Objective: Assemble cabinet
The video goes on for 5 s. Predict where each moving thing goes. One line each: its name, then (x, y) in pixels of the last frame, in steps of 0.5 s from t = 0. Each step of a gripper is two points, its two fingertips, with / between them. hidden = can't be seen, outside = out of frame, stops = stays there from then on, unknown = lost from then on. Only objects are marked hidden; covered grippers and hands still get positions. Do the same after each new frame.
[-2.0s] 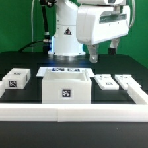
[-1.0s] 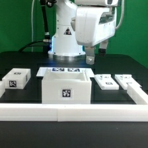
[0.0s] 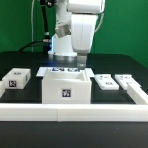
white cabinet body: (67, 86) (67, 86) (67, 86) (67, 86) (67, 86) (68, 85) (63, 84) (62, 84) (78, 90) (86, 92) (98, 94)
gripper: (82, 68)/(83, 60) (80, 69)/(81, 61) (76, 70)/(77, 62) (74, 74)/(75, 66) (74, 79)/(75, 70) (74, 81)/(75, 74) (74, 78)/(74, 77) (74, 77)/(74, 77) (79, 81)/(79, 81) (87, 84)/(87, 83) (96, 85)/(96, 85)

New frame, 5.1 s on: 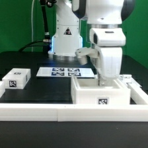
white cabinet body: (100, 95) (115, 96) stops
gripper: (100, 86)/(100, 85) (117, 87)/(116, 86) (118, 87)/(118, 86) (120, 90)/(116, 84) (120, 92)/(114, 82) (121, 79)/(116, 71) (122, 72)/(118, 65) (123, 72)/(119, 65) (131, 77)/(125, 70) (130, 83)/(126, 74) (128, 81)/(126, 78)

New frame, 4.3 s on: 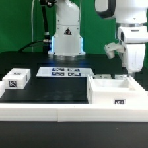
white cabinet door with handle: (128, 82) (128, 82) (129, 82) (129, 82) (122, 68) (119, 67) (116, 69) (116, 71) stops
gripper: (131, 81)/(126, 73) (129, 82)/(125, 76) (127, 80)/(126, 79) (127, 80)/(127, 79) (122, 65)/(121, 64) (117, 63)/(117, 63) (114, 65)/(114, 65) (114, 67)/(114, 66) stops

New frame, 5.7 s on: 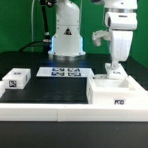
white cabinet door with handle: (116, 72) (118, 74) (119, 76) (121, 78) (122, 81) (125, 84) (127, 86) stops
gripper: (114, 67)/(114, 66) (116, 70)/(116, 70) (116, 70)/(116, 70) (118, 74)/(117, 73) (118, 74)/(118, 74) (121, 79)/(120, 78) (123, 81)/(123, 80) (124, 83)/(121, 78) (125, 86)/(119, 76) (122, 71)/(117, 63) (115, 67)/(112, 60)

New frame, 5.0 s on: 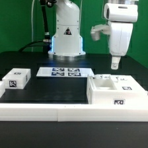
white cabinet door with handle: (107, 82) (107, 82) (107, 82) (107, 82) (106, 82) (106, 81) (106, 80) (104, 75) (101, 69) (99, 70) (99, 71)
gripper: (115, 67)/(112, 60) (115, 68)/(112, 60) (112, 71)/(109, 63) (109, 78)/(107, 69) (108, 80)/(106, 72) (106, 78)/(106, 75) (106, 77)/(106, 76) (105, 69)/(105, 68) (102, 65)/(102, 64) (99, 65)/(99, 64) (101, 67)/(101, 66)

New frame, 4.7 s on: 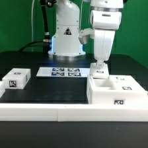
white cabinet door with handle: (99, 71) (100, 72) (100, 73) (100, 74) (101, 76) (102, 77) (103, 79) (105, 83) (105, 86) stops
gripper: (100, 66)/(100, 65) (101, 67)/(101, 66) (100, 68)/(100, 67) (100, 69)/(100, 68) (100, 70)/(99, 69) (101, 72)/(100, 71) (101, 73)/(101, 72) (104, 79)/(103, 78) (104, 80)/(103, 79) (105, 81)/(103, 79) (107, 85)/(101, 76)

